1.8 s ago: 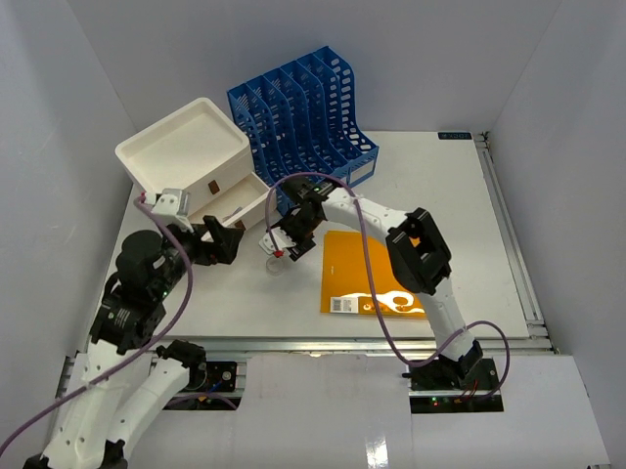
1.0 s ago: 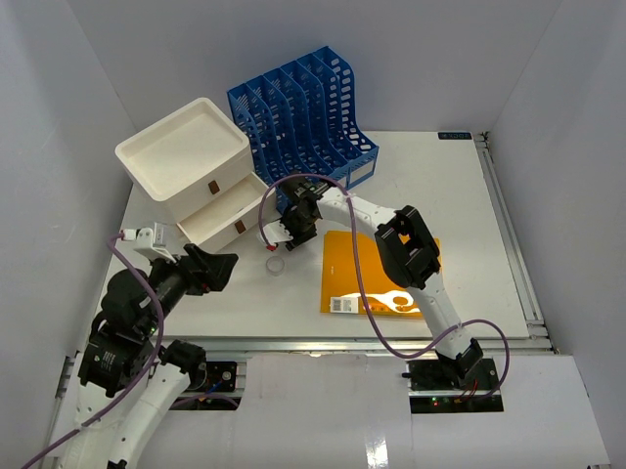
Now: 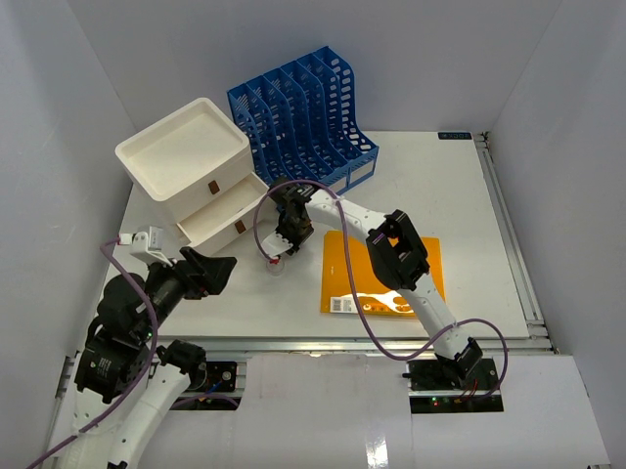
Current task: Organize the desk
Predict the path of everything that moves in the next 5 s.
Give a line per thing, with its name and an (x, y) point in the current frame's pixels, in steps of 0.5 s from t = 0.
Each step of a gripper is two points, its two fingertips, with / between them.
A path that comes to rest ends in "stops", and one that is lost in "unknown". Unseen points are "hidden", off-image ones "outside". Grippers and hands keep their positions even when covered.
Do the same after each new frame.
white middle drawer: (222, 208) (222, 208) (222, 208) (222, 208) (222, 208) (222, 208) (222, 208) (216, 201) (207, 191) stops
robot's left gripper: (207, 259)/(234, 257) (207, 259)/(233, 257) (205, 263)/(231, 261) (204, 266)/(229, 261) (206, 271)/(229, 261) (226, 267)/(244, 259) (266, 244)/(270, 244) (248, 233)/(252, 237) (222, 207)/(245, 227) (235, 217)/(238, 218) (223, 236)/(233, 231)
robot's right gripper: (299, 243)/(293, 238) (310, 249)/(303, 245) (308, 249)/(307, 248) (276, 219)/(275, 218) (216, 211)/(216, 209) (221, 215)/(216, 195) (340, 221)/(340, 219) (369, 257)/(369, 254) (373, 252)/(373, 250) stops

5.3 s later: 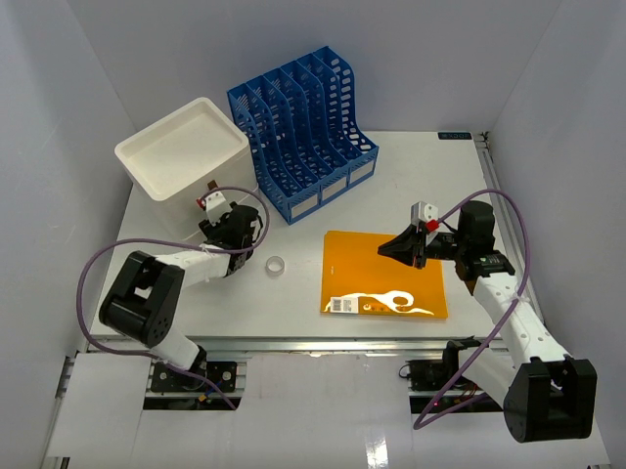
white bottom drawer: (210, 205) (210, 205) (210, 205) (229, 224) stops
robot's left gripper: (218, 233)/(236, 222) (222, 221)/(237, 212) (228, 221)/(229, 221) (246, 248)/(259, 241) (259, 260)/(288, 252) (263, 270)/(293, 268) (267, 264)/(284, 262) (260, 248)/(279, 247) (225, 227)/(242, 222) (225, 223)/(252, 218) (276, 240)/(285, 246)

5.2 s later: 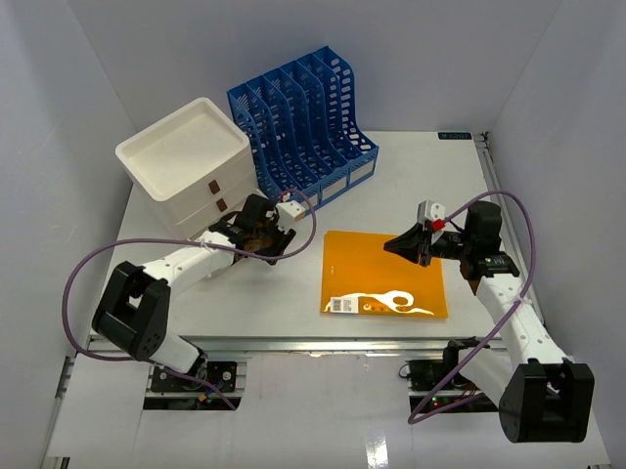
white bottom drawer: (232, 227) (223, 219) (210, 205) stops
robot's left gripper: (269, 245)/(281, 255) (242, 231)/(264, 252) (228, 216)/(252, 233) (243, 217)/(272, 229) (251, 256)/(274, 251) (254, 272)/(270, 258) (262, 281)/(276, 263) (286, 297)/(305, 278) (304, 301)/(324, 280) (328, 294)/(336, 284) (345, 274)/(345, 274)
robot's right gripper: (383, 246)/(384, 244) (384, 245)/(384, 243) (384, 245)/(384, 243) (383, 258)/(385, 246) (367, 331)/(358, 304) (369, 321)/(368, 289) (368, 306)/(369, 295) (367, 306)/(367, 301) (367, 304)/(367, 301) (367, 304)/(367, 303) (368, 314)/(368, 280)

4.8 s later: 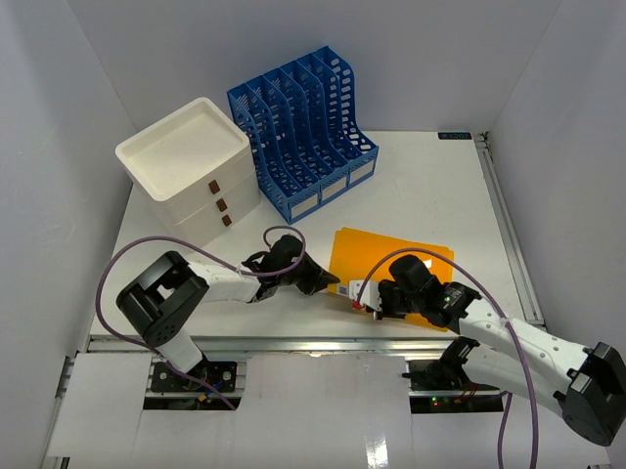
orange folder: (390, 278) (401, 257) (402, 248) (399, 242) (399, 245) (413, 224) (384, 177) (338, 99) (338, 87) (326, 89) (323, 86)
robot's left gripper: (339, 280)/(339, 280) (358, 248)/(358, 248) (361, 236)/(361, 236) (360, 235)/(360, 235) (359, 236)/(359, 235) (375, 200)/(394, 183) (270, 127)/(291, 118) (265, 202)/(292, 200) (248, 249)/(267, 249) (249, 257)/(267, 258) (249, 257)/(267, 259)
robot's right gripper: (372, 307)/(372, 302) (361, 287)/(367, 253) (381, 264)/(393, 239) (390, 268)/(397, 254) (395, 260)/(398, 255) (412, 223)/(415, 219) (393, 185)/(397, 181) (364, 109)/(368, 105) (357, 96)/(361, 93) (344, 94)/(347, 92) (339, 97)/(342, 95)

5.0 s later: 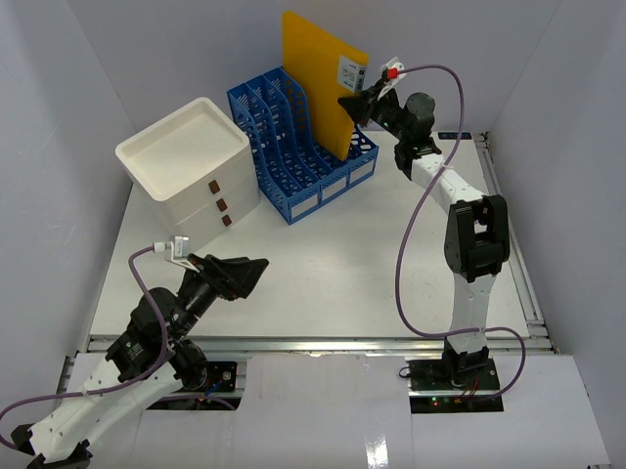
orange folder: (323, 86) (326, 88) (326, 106) (326, 114) stops
robot's left gripper: (249, 257)/(267, 259) (252, 259)/(271, 261) (256, 260)/(275, 263) (264, 255)/(285, 260) (290, 249)/(314, 264) (280, 254)/(303, 274) (274, 265)/(296, 284) (271, 268)/(293, 287) (270, 268)/(292, 287) (269, 270)/(291, 288) (263, 265)/(288, 281)
robot's right gripper: (339, 98)/(342, 96) (339, 103)/(342, 101) (337, 126)/(342, 122) (347, 146)/(368, 128) (402, 208)/(430, 186) (415, 249)/(444, 234) (420, 255)/(452, 248) (421, 254)/(453, 247) (421, 254)/(453, 247) (421, 254)/(453, 247) (418, 256)/(449, 245)

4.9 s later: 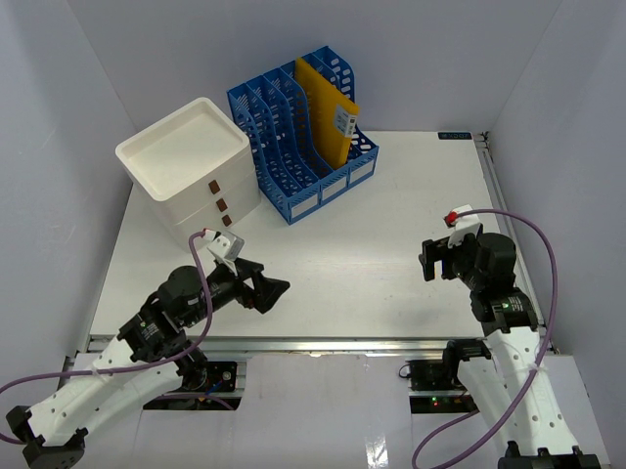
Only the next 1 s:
robot's left gripper: (264, 266)/(289, 282) (264, 267)/(291, 279) (270, 263)/(299, 272)

